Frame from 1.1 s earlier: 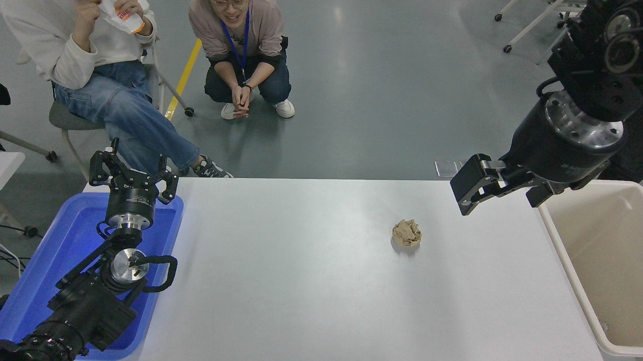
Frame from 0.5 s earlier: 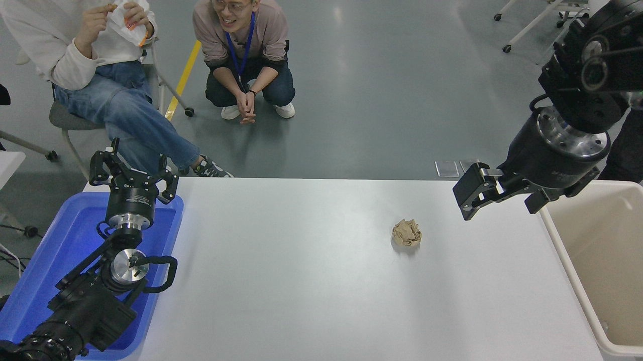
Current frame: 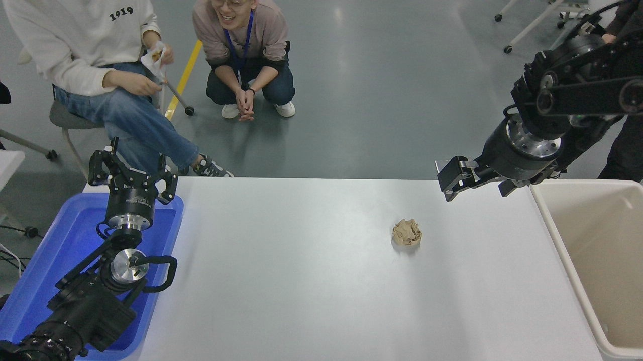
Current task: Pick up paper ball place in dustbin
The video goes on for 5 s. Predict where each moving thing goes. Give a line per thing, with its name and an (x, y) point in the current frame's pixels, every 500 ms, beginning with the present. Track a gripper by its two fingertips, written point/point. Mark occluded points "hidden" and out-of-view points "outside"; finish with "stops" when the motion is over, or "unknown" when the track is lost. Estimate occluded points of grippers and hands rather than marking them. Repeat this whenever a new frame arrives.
crumpled brown paper ball: (407, 234) (407, 234) (407, 234) (407, 234) (407, 234) (406, 234) (403, 234) (400, 231) (417, 205) (471, 160) (494, 147)
robot's right gripper: (449, 196)/(500, 192) (415, 192)/(457, 192) (404, 210)/(440, 215) (399, 210)/(434, 216) (395, 223)/(429, 231) (395, 226)/(426, 236) (397, 227)/(411, 232) (401, 234)/(401, 234) (418, 196)/(418, 196) (472, 150)/(472, 150) (491, 138)/(491, 138)

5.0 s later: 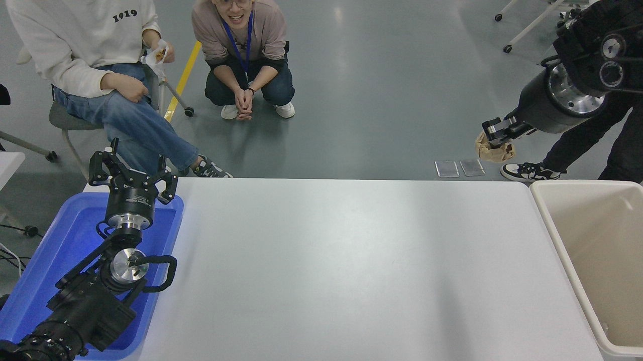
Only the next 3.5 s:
crumpled brown paper ball: (494, 146) (603, 157) hidden hidden (621, 261) (599, 267) hidden hidden
robot's right gripper: (491, 138)/(491, 138) (589, 144)/(589, 144) outside outside (625, 254)/(633, 258) (600, 244)/(641, 269) (577, 208)/(598, 240) (524, 120)/(508, 158)

